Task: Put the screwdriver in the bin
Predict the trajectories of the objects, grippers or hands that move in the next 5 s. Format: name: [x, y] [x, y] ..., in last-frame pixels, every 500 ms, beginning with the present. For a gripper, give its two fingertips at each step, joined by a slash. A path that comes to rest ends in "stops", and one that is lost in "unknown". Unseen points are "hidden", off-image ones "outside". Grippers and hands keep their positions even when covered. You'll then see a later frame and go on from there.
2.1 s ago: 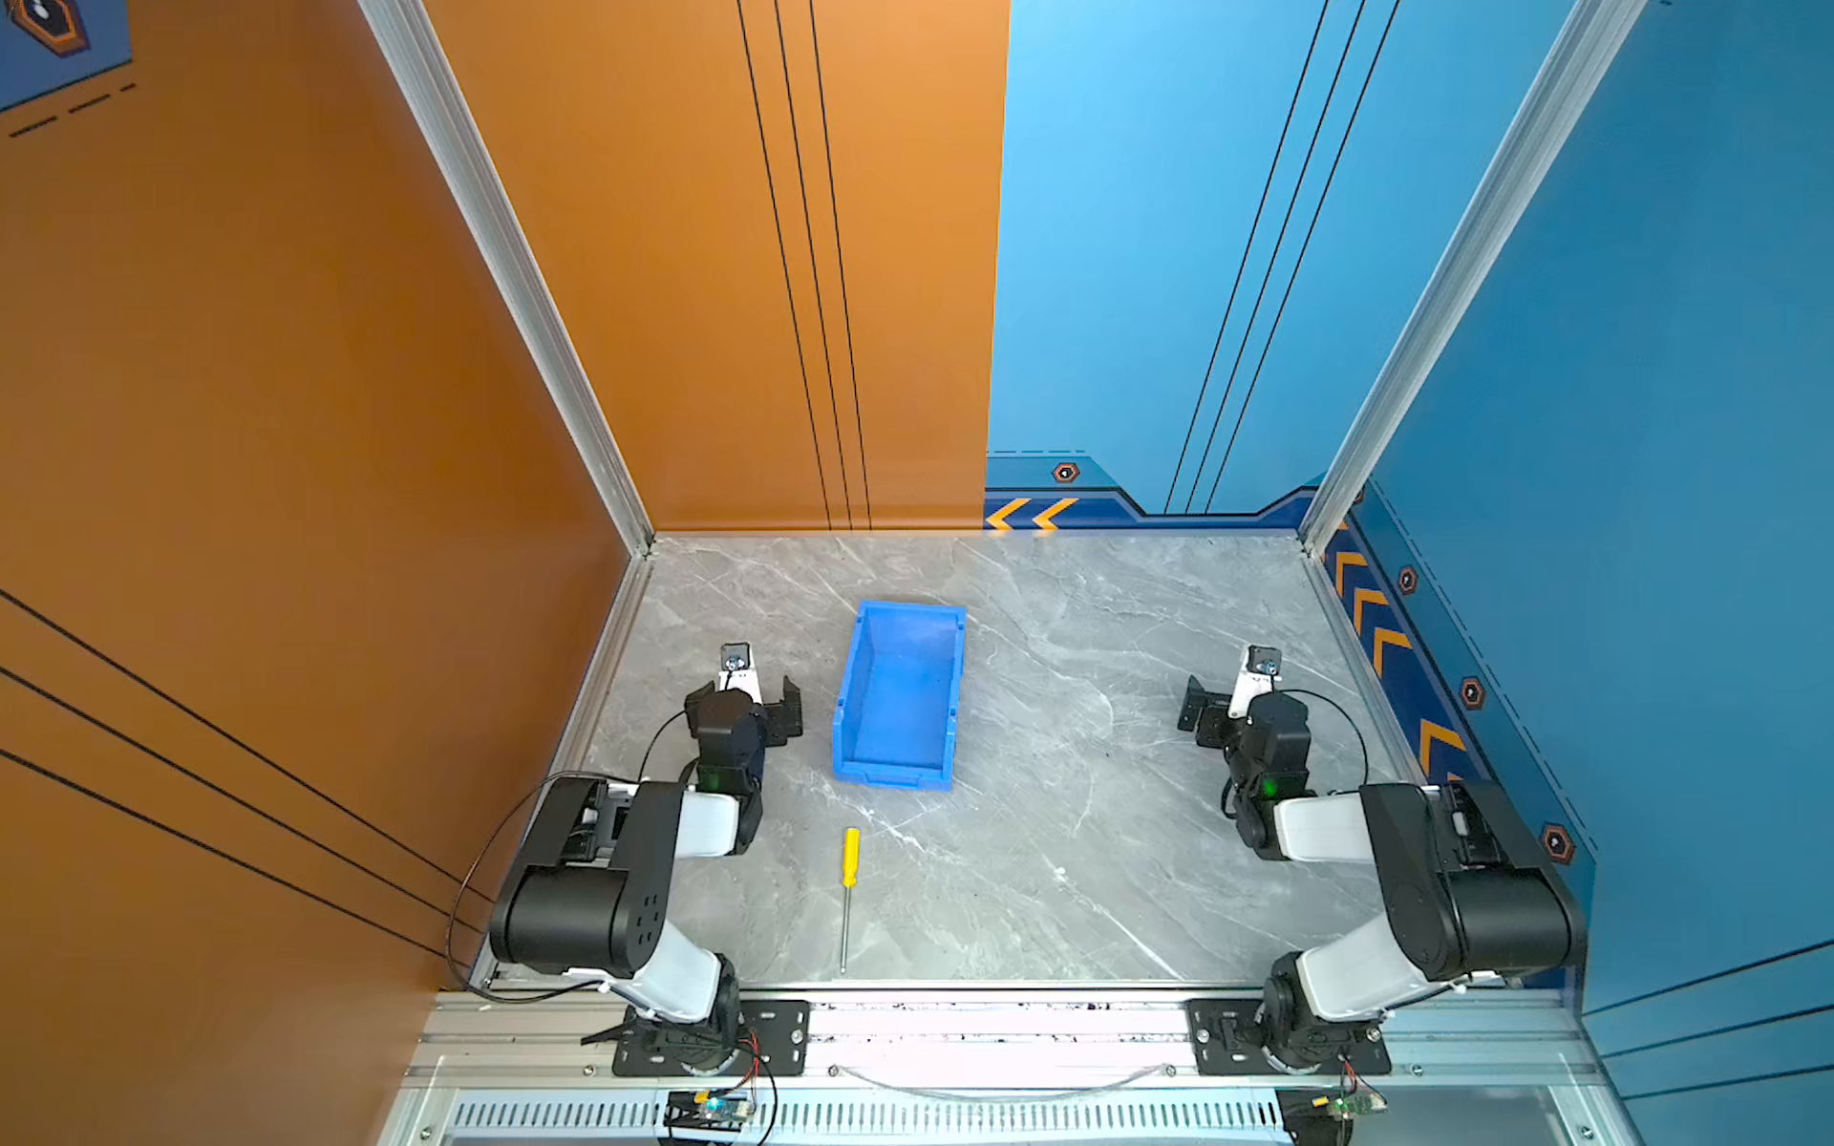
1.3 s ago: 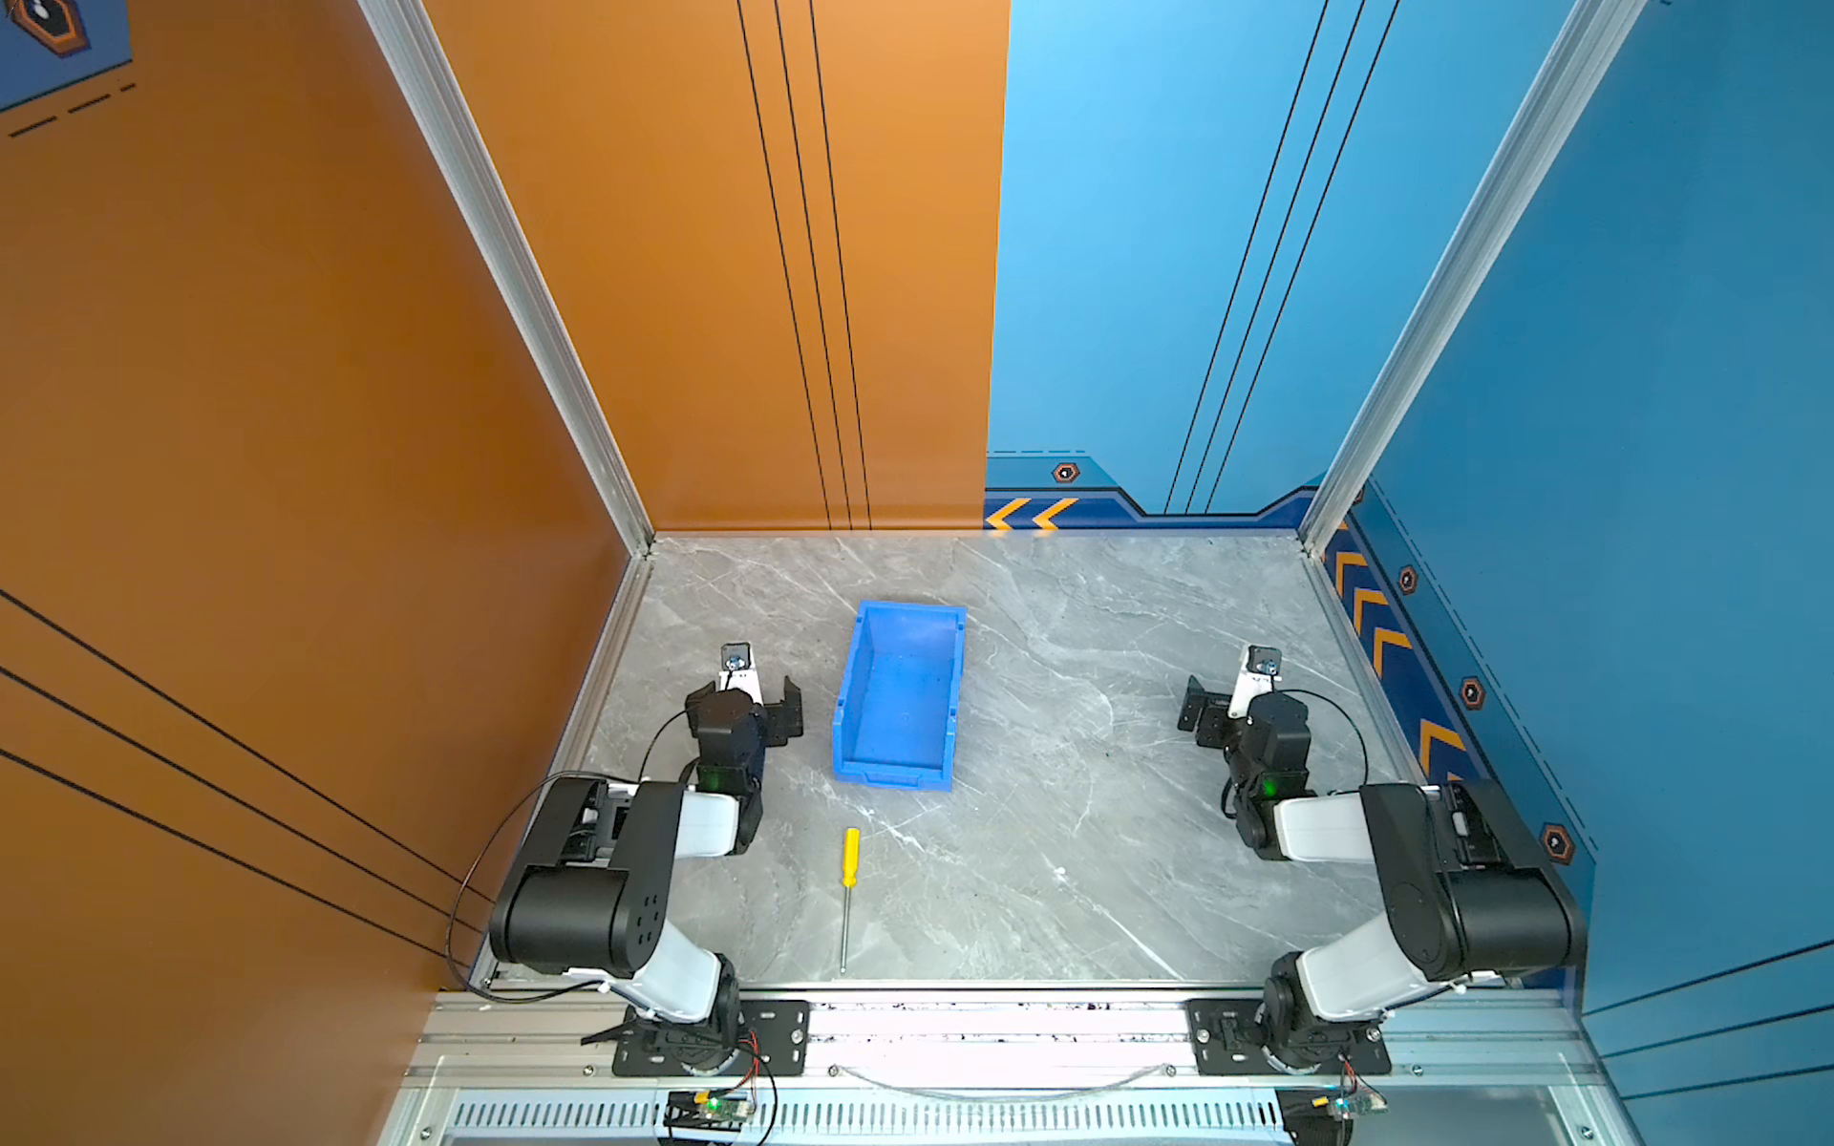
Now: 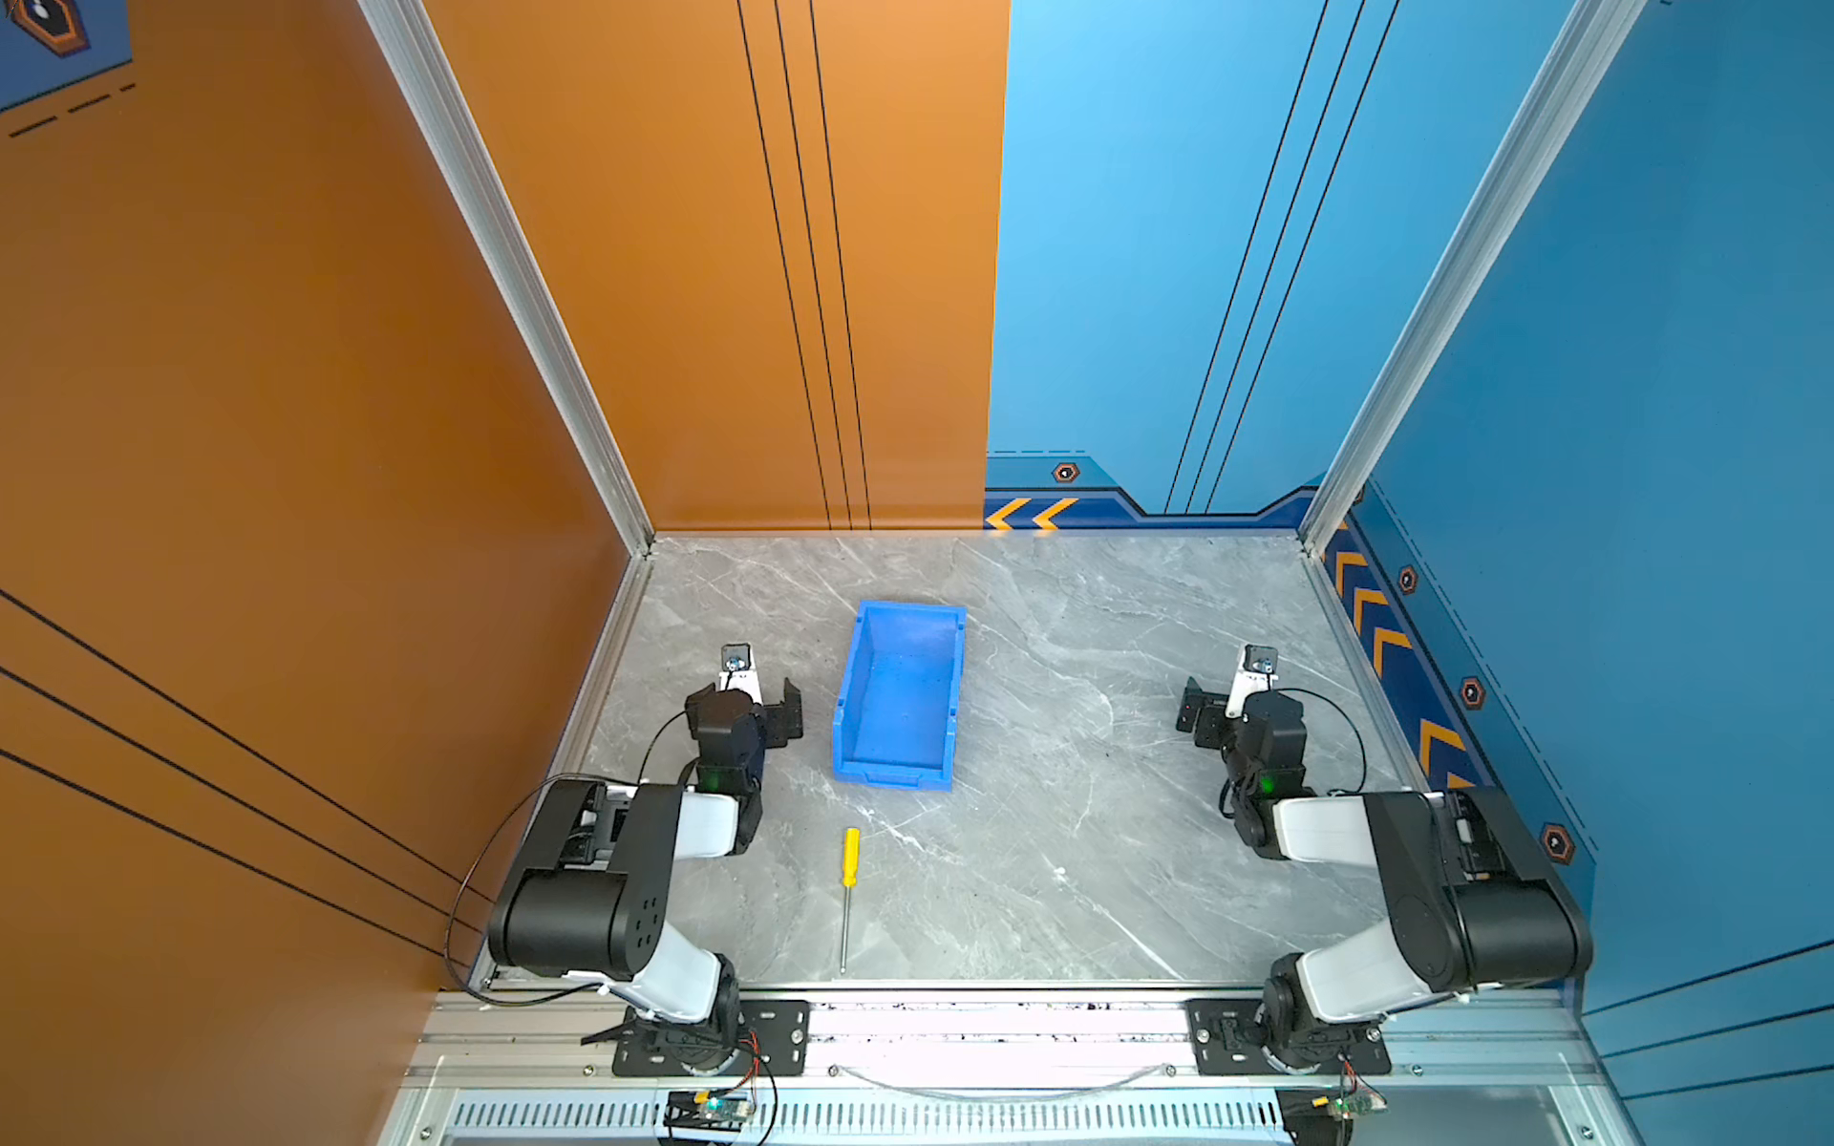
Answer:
yellow-handled screwdriver: [848, 891] [848, 891] [848, 891] [848, 891] [848, 891] [848, 891] [848, 891] [846, 893] [847, 884] [871, 785] [911, 701]
left gripper: [797, 690]/[785, 676] [779, 688]/[763, 664] [778, 719]/[761, 681] [835, 805]/[825, 758] [866, 843]/[852, 809] [873, 854]/[844, 844] [867, 859]/[838, 856] [861, 859]/[837, 857] [861, 850]/[838, 847] [886, 753]/[863, 750] [925, 670]/[905, 667]
right gripper: [1181, 699]/[1192, 676] [1174, 686]/[1186, 651] [1155, 712]/[1168, 665] [1116, 789]/[1103, 735] [1071, 859]/[1026, 804] [1031, 924]/[964, 874] [1030, 928]/[961, 874] [1044, 916]/[975, 856] [1060, 907]/[992, 847] [1057, 884]/[994, 824] [1045, 829]/[994, 766]

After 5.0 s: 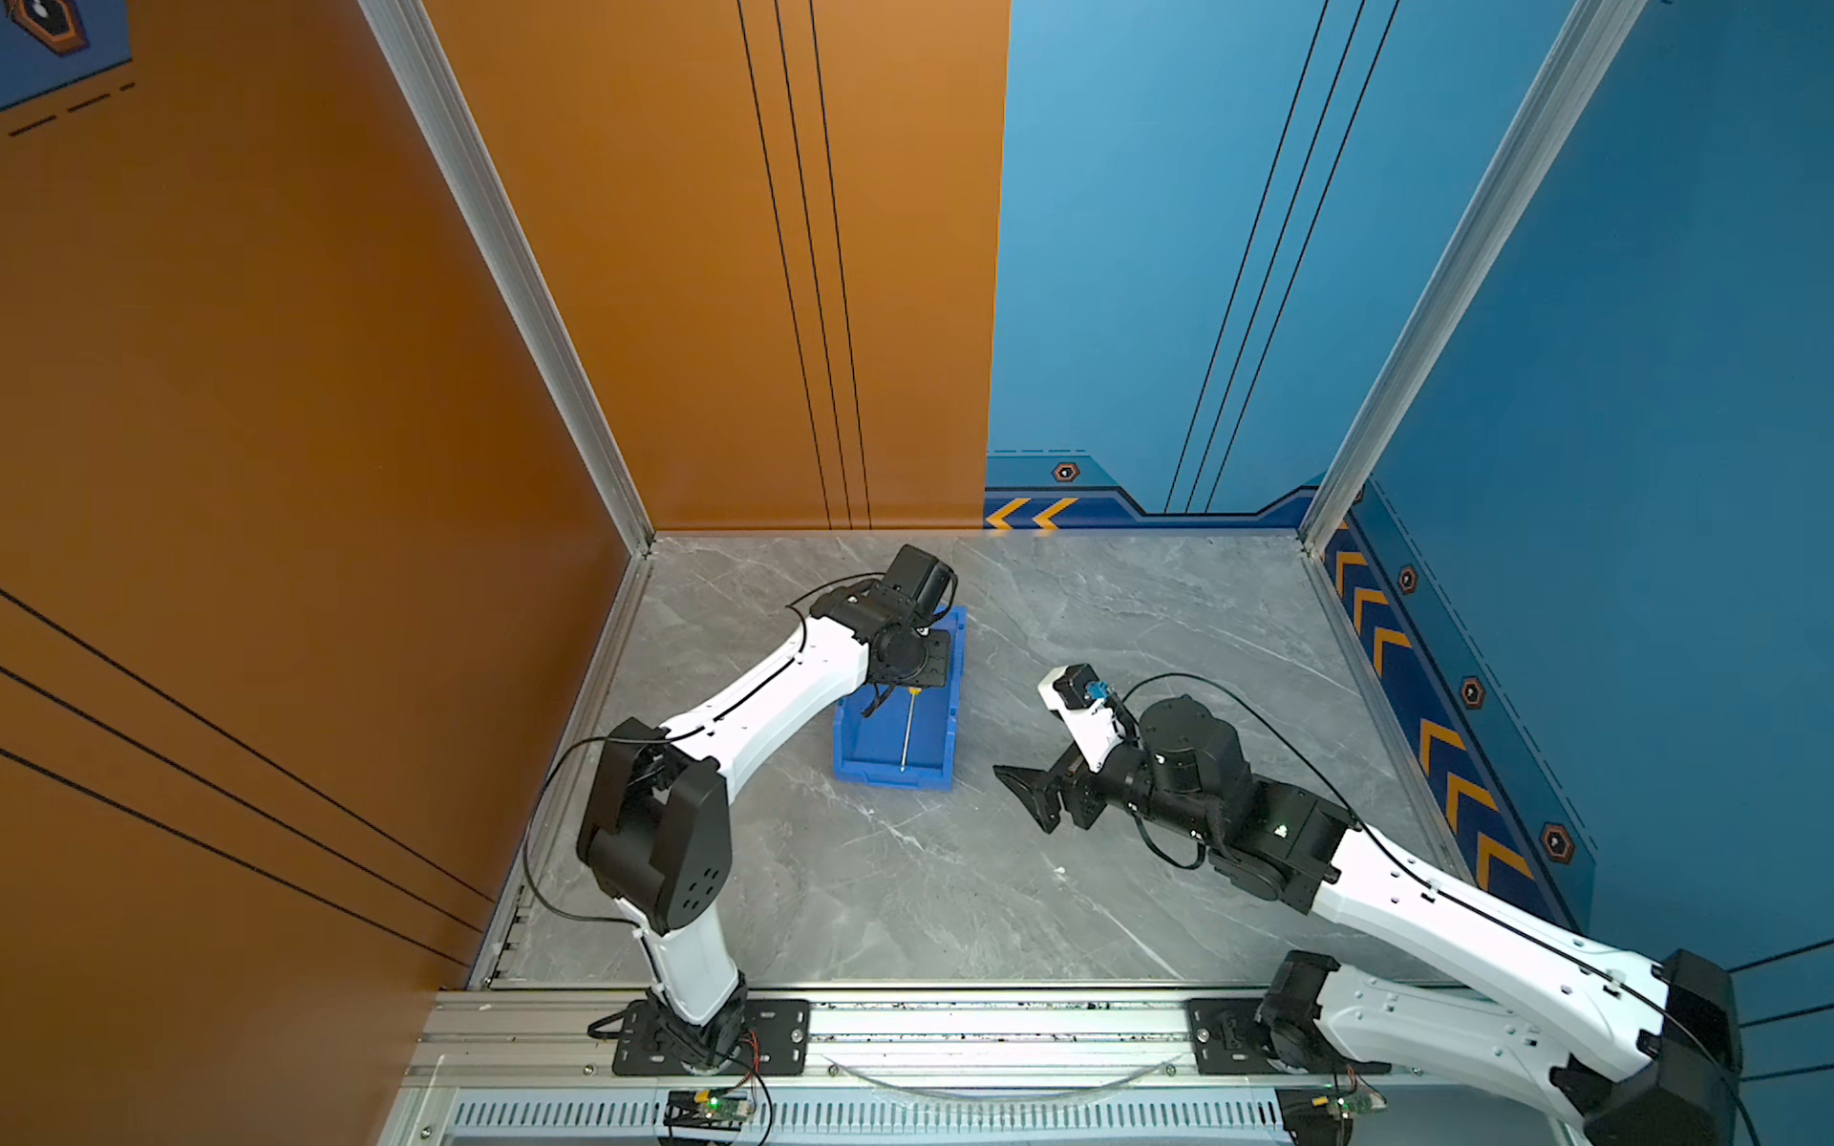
left gripper: [926, 670]/[906, 668] [923, 660]/[903, 657] [923, 670]/[903, 667] [926, 679]/[906, 676] [930, 679]/[908, 677] [937, 680]/[905, 677] [933, 674]/[902, 665] [915, 738]/[910, 694] [839, 783]/[835, 732] [797, 769]/[789, 726] [799, 750]/[792, 728]
right gripper: [1046, 831]/[994, 768] [1038, 806]/[992, 745] [1038, 799]/[991, 739] [1040, 799]/[991, 739] [1040, 800]/[991, 739] [1039, 802]/[991, 738] [1054, 801]/[1010, 734] [1092, 807]/[1061, 735] [1137, 780]/[1131, 710] [1186, 782]/[1200, 721] [1180, 756]/[1191, 712]

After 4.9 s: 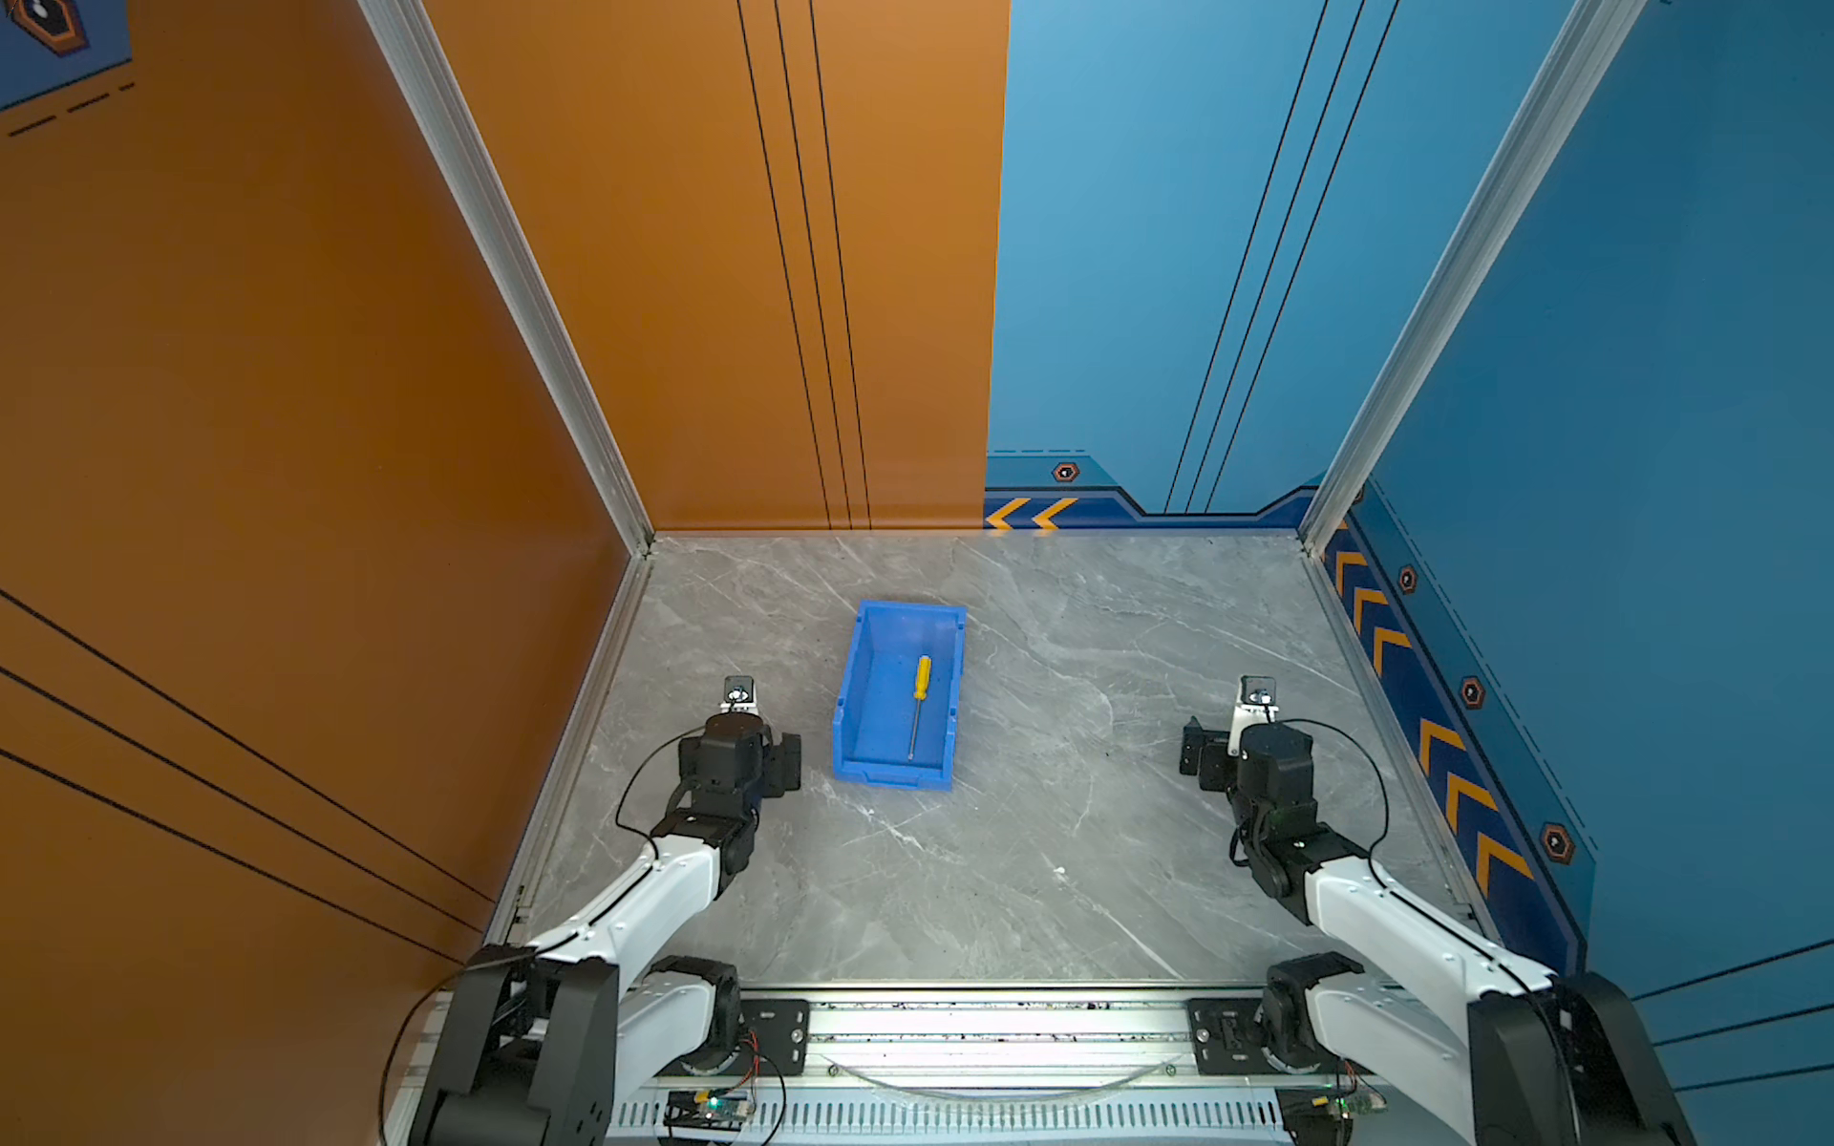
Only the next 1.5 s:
left gripper: [799, 756]/[794, 733] [797, 709]/[784, 693] [799, 692]/[787, 678] [797, 690]/[786, 676]
right gripper: [1181, 762]/[1192, 716] [1176, 714]/[1187, 683] [1177, 702]/[1186, 676] [1182, 700]/[1193, 676]

